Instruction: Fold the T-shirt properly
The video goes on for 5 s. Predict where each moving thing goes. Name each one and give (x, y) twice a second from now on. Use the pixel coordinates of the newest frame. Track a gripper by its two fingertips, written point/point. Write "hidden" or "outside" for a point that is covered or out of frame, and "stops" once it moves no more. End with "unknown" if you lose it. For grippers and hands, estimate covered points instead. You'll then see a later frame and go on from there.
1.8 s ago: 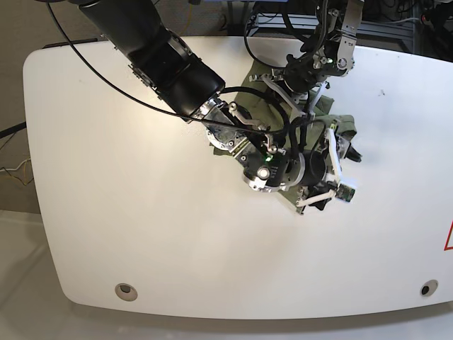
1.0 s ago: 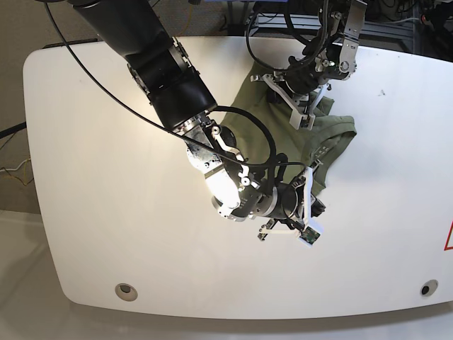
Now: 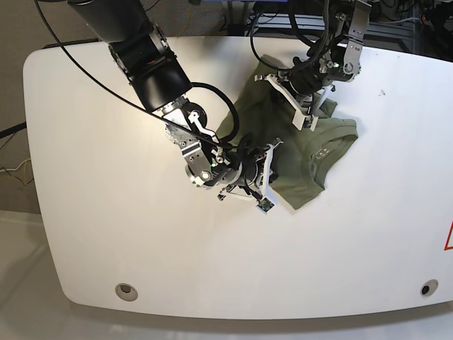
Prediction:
olive green T-shirt: (283, 135) (282, 136) (279, 140) (270, 152) (261, 156) (256, 158) (254, 161) (251, 162) stops
robot's left gripper: (279, 99)/(279, 99) (280, 99)/(280, 99) (289, 106)/(289, 106) (302, 130)/(302, 130) (306, 141)/(306, 141) (306, 142)/(306, 142) (309, 141)/(309, 141) (311, 148)/(311, 148) (315, 151)/(315, 151) (331, 149)/(331, 149) (349, 140)/(349, 140)
robot's right gripper: (273, 178)/(272, 178) (275, 163)/(275, 163) (260, 160)/(259, 160) (240, 161)/(239, 161) (231, 155)/(231, 155) (231, 160)/(230, 160) (229, 165)/(229, 166) (224, 173)/(223, 174) (229, 183)/(229, 183) (235, 167)/(235, 167) (251, 142)/(251, 143)

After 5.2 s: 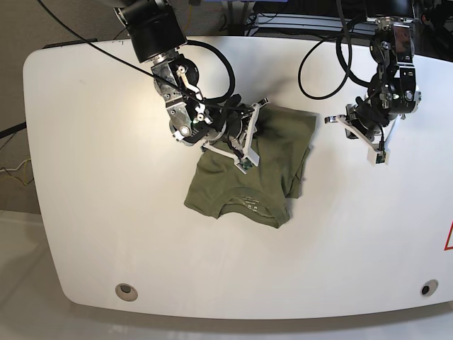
olive green T-shirt: (250, 163) (253, 169) (248, 183) (244, 187) stops
robot's left gripper: (352, 138)/(352, 138) (356, 131)/(356, 131) (355, 130)/(355, 130) (355, 130)/(355, 130) (355, 130)/(355, 130) (356, 137)/(356, 137) (368, 138)/(368, 138) (417, 127)/(417, 127) (425, 94)/(425, 94) (384, 37)/(384, 37) outside
robot's right gripper: (257, 134)/(257, 134) (266, 143)/(265, 143) (261, 158)/(261, 159) (250, 162)/(249, 163) (249, 167)/(249, 167) (261, 182)/(260, 182) (207, 192)/(207, 192) (101, 166)/(100, 166) (53, 98)/(52, 98) (49, 29)/(48, 29) outside

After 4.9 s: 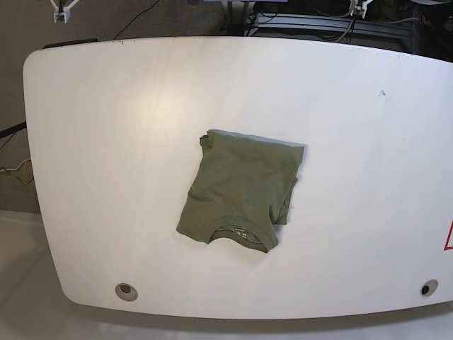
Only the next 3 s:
robot's left gripper: outside outside outside outside (318, 14)/(318, 14) stops

